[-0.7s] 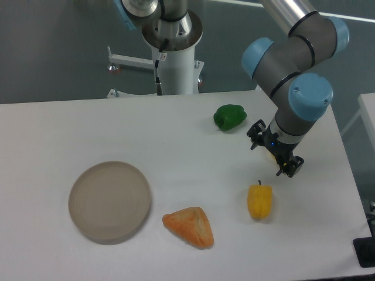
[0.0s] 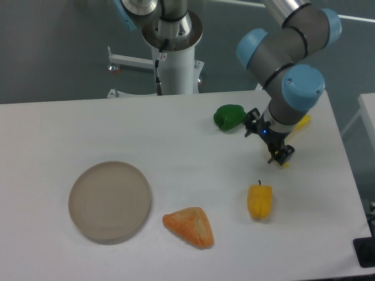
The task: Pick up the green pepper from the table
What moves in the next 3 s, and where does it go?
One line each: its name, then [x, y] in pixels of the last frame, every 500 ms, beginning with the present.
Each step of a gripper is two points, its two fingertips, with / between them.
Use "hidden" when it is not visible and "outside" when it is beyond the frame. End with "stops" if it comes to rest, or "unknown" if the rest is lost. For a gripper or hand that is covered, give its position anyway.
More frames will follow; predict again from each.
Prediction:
green pepper: [230, 117] [230, 117] [230, 117] [230, 117] [239, 122] [246, 133] [249, 155]
black robot gripper: [246, 136]/[270, 162] [238, 119]/[258, 144] [231, 101]/[247, 126] [219, 103]/[237, 128] [230, 111]/[247, 131] [239, 124]/[255, 141] [240, 146]/[257, 163]

